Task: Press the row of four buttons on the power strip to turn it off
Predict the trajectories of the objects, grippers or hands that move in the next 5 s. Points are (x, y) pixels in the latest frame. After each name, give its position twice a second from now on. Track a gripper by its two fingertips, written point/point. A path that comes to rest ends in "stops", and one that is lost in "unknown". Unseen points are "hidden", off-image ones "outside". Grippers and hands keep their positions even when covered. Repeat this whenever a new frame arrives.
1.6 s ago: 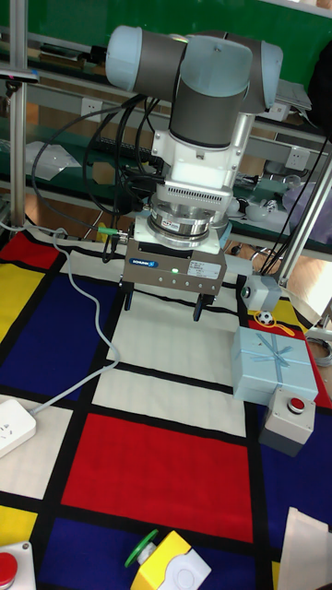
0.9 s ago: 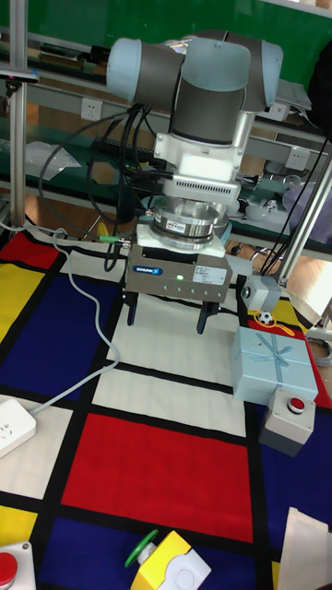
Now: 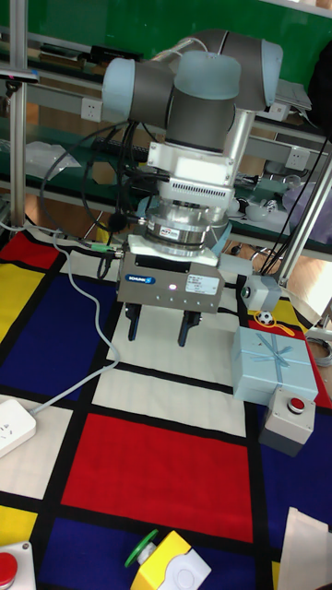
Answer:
robot gripper: (131, 339)/(182, 345) (138, 339)/(171, 343) (144, 339)/(160, 341) (149, 339)/(158, 340) (156, 338)/(164, 339) (162, 339)/(171, 340) (168, 341)/(177, 341) (171, 343)/(180, 344) (173, 342)/(182, 342) (171, 340)/(180, 341) (157, 344)/(170, 344)

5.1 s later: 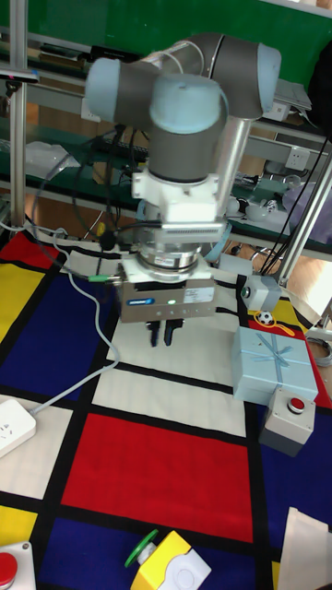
robot gripper: (154, 345)/(168, 345) (103, 367)/(119, 366) (52, 389)/(70, 386) (41, 393)/(66, 390) (27, 398)/(60, 396) (11, 399)/(44, 396) (0, 403)/(20, 398) (0, 409)/(4, 404) (0, 411)/(15, 404) (0, 412)/(26, 405) (0, 412)/(35, 405)

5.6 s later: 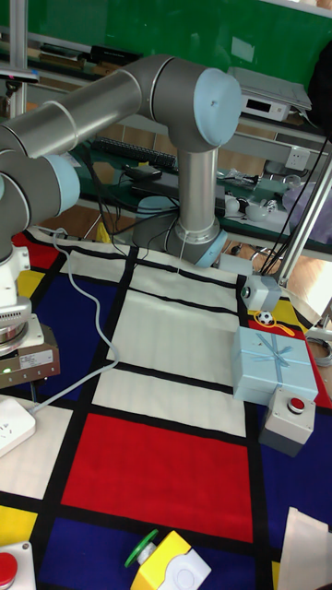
robot gripper: (0, 409)/(35, 402) (1, 411)/(36, 404) (1, 413)/(36, 405) (2, 415)/(37, 407) (3, 417)/(38, 410) (3, 418)/(39, 410) (5, 418)/(40, 411) (6, 418)/(41, 411) (8, 418)/(43, 411) (7, 418)/(42, 411) (4, 418)/(39, 411)

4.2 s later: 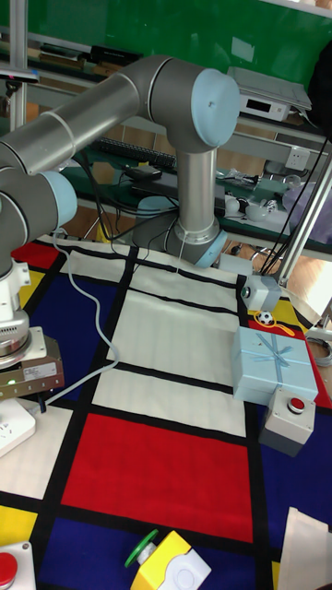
robot gripper: (8, 418)/(44, 411) (6, 418)/(41, 411) (3, 418)/(38, 412) (4, 420)/(39, 413) (4, 420)/(39, 414) (4, 420)/(39, 413) (5, 420)/(40, 413) (5, 420)/(40, 413) (4, 419)/(40, 412) (3, 421)/(37, 415) (2, 426)/(33, 419)

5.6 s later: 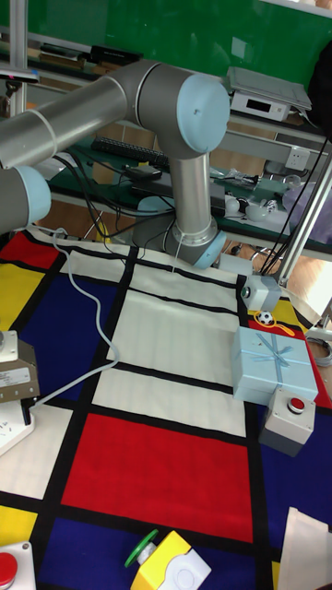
robot gripper: (0, 431)/(28, 424) (0, 431)/(29, 423) (0, 431)/(30, 423) (0, 432)/(31, 425) (0, 432)/(31, 425) (0, 430)/(30, 423) (0, 431)/(26, 423) (0, 436)/(19, 428) (0, 441)/(12, 433) (0, 444)/(7, 436) (0, 443)/(7, 436)

